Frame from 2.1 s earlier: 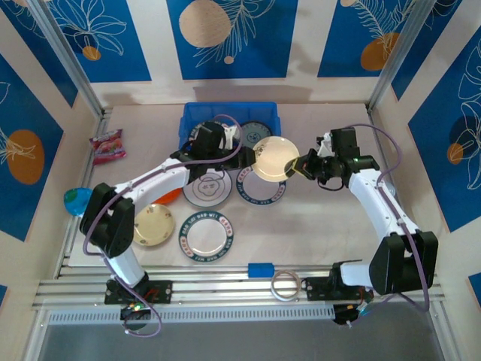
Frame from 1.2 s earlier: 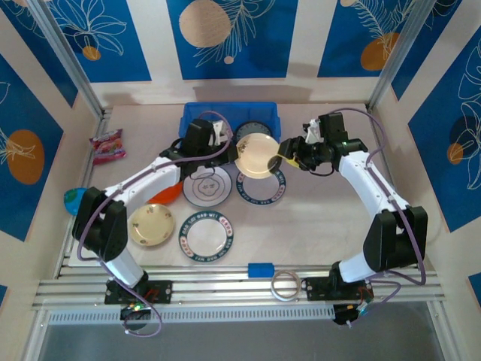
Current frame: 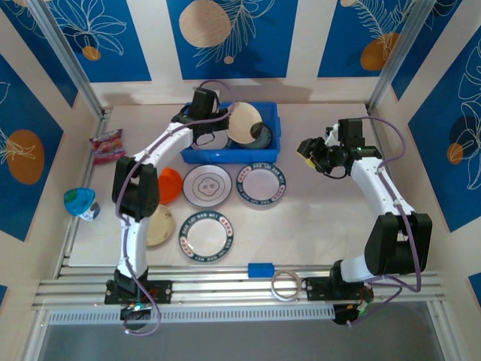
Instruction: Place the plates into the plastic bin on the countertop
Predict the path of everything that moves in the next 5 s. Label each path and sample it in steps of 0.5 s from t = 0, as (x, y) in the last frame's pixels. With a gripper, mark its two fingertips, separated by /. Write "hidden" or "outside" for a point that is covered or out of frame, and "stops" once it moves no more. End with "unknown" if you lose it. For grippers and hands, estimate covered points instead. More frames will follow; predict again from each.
cream plate with dark patch: (243, 123) (247, 126) (249, 128) (250, 130) (251, 132) stops
robot's left gripper: (225, 120)/(225, 120) (229, 125)/(229, 125) (234, 129)/(234, 129) (233, 132)/(239, 129) (228, 133)/(237, 130) (229, 126)/(232, 125) (230, 128)/(232, 128) (233, 131)/(233, 131) (233, 133)/(235, 132) (220, 119)/(241, 112) (212, 153)/(233, 148)
robot's right gripper: (299, 152)/(307, 160) (300, 155)/(308, 163) (299, 154)/(307, 162) (299, 155)/(306, 164) (299, 155)/(307, 163) (299, 156)/(307, 164) (298, 157)/(306, 165) (296, 159)/(304, 167) (297, 159)/(304, 167) (294, 176)/(302, 183) (283, 190)/(290, 196)

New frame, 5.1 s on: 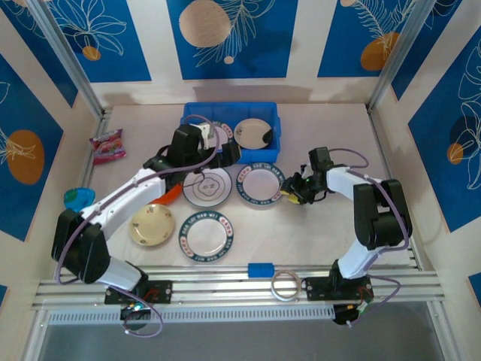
plate with green lettered rim: (261, 183) (260, 183) (258, 183) (257, 183) (256, 180) (255, 177) (254, 173) (252, 160) (246, 139) (233, 127) (222, 133)
robot's left gripper: (214, 156)/(236, 152) (216, 170)/(237, 165) (216, 176)/(236, 170) (218, 179)/(237, 174) (223, 175)/(240, 171) (231, 174)/(238, 170) (235, 169)/(235, 168) (229, 171)/(235, 165) (198, 161)/(216, 154) (193, 169)/(210, 162) (188, 174)/(206, 167)
robot's right gripper: (282, 192)/(289, 198) (280, 192)/(285, 196) (278, 191)/(281, 193) (278, 191)/(279, 192) (284, 188)/(284, 189) (278, 183)/(278, 183) (277, 178)/(279, 180) (277, 170)/(277, 170) (267, 139)/(268, 139) (254, 125)/(254, 125) (240, 135)/(240, 135)

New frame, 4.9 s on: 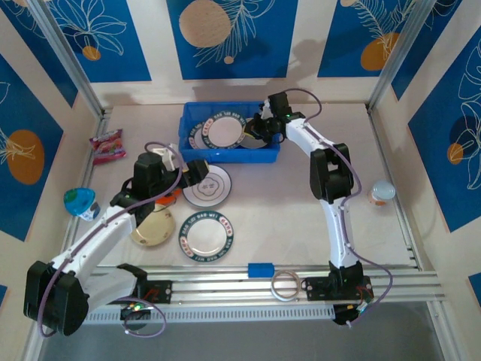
plate with green lettered rim: (225, 131) (214, 133) (209, 134) (209, 136) stops
robot's left gripper: (188, 172)/(206, 165) (188, 177)/(206, 170) (187, 178)/(205, 171) (188, 178)/(206, 172) (186, 177)/(205, 170) (186, 179)/(205, 172) (187, 183)/(207, 178) (183, 193)/(202, 187) (182, 198)/(201, 192) (182, 202)/(201, 196) (182, 204)/(201, 197)
robot's right gripper: (244, 132)/(244, 132) (229, 135)/(229, 135) (225, 134)/(228, 137) (225, 138)/(231, 141) (230, 136)/(237, 139) (238, 142)/(244, 144) (235, 172)/(244, 173) (225, 204)/(238, 203) (230, 209)/(240, 208) (230, 222)/(237, 222) (227, 228)/(233, 228)

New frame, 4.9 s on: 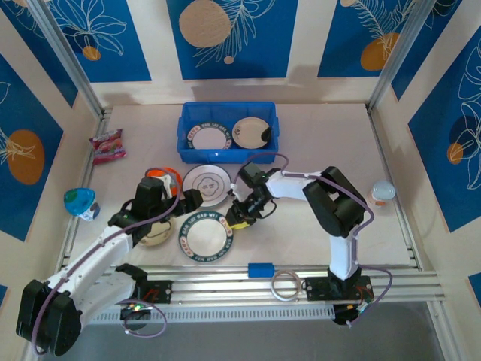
plate with green lettered rim: (206, 236) (204, 237) (205, 237) (219, 204) (228, 176) (226, 171) (225, 170) (223, 166) (221, 163) (219, 162) (211, 144)
robot's left gripper: (182, 204)/(201, 197) (183, 203)/(201, 196) (183, 202)/(202, 195) (186, 183)/(205, 177) (194, 179)/(206, 174) (200, 174)/(206, 172) (203, 170)/(204, 170) (202, 168)/(202, 167) (200, 166)/(201, 165) (199, 165)/(199, 165) (186, 174)/(201, 164)
robot's right gripper: (229, 227)/(234, 228) (225, 230)/(229, 230) (228, 230)/(228, 231) (242, 206)/(242, 206) (255, 178)/(255, 178) (251, 176)/(251, 176) (248, 174)/(251, 177) (247, 160)/(247, 160) (244, 156)/(244, 156) (237, 153)/(239, 154) (232, 142)/(232, 142)

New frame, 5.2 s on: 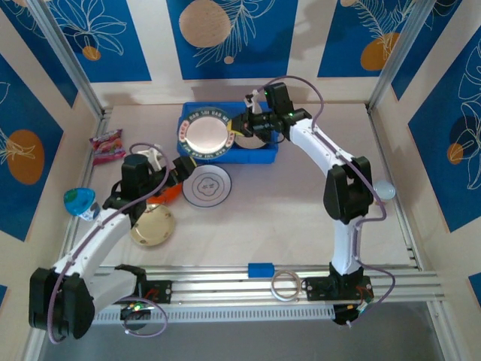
robot's left gripper: (176, 172)/(193, 162) (166, 178)/(183, 167) (167, 179)/(183, 168) (167, 180)/(184, 169) (168, 181)/(185, 169) (168, 181)/(185, 169) (169, 180)/(185, 169) (170, 181)/(185, 170) (170, 181)/(186, 170) (170, 181)/(186, 170) (175, 182)/(191, 171)
robot's right gripper: (229, 129)/(229, 129) (225, 122)/(226, 123) (228, 124)/(228, 124) (228, 127)/(229, 127) (225, 132)/(227, 133) (224, 129)/(231, 132) (228, 134)/(235, 137) (226, 141)/(235, 143) (227, 138)/(236, 140) (230, 113)/(239, 115) (236, 163)/(246, 164)

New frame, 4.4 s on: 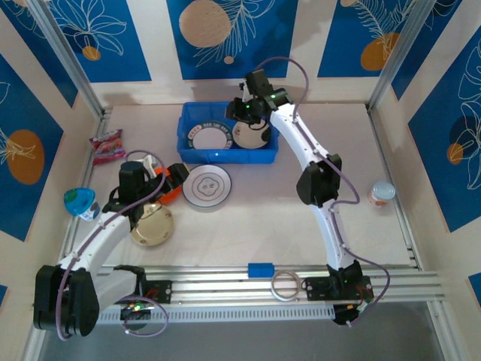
white plate with centre emblem: (207, 186) (207, 186) (207, 186) (207, 186) (207, 186) (207, 186) (206, 186) (210, 186) (217, 186) (219, 184) (220, 176)
robot's left gripper: (170, 181)/(186, 170) (173, 182)/(190, 171) (176, 183)/(193, 172) (177, 186)/(194, 176) (177, 188)/(194, 178) (177, 189)/(194, 178) (176, 189)/(193, 178) (177, 189)/(194, 179) (183, 186)/(195, 178) (194, 180)/(199, 176) (199, 173)/(199, 173)
robot's right gripper: (229, 116)/(237, 118) (239, 147)/(248, 148) (229, 183)/(239, 186) (234, 188)/(241, 192) (230, 190)/(236, 194) (225, 187)/(229, 191) (227, 189)/(227, 190) (238, 192)/(239, 193) (244, 189)/(245, 190) (243, 184)/(243, 184) (241, 175)/(242, 175)

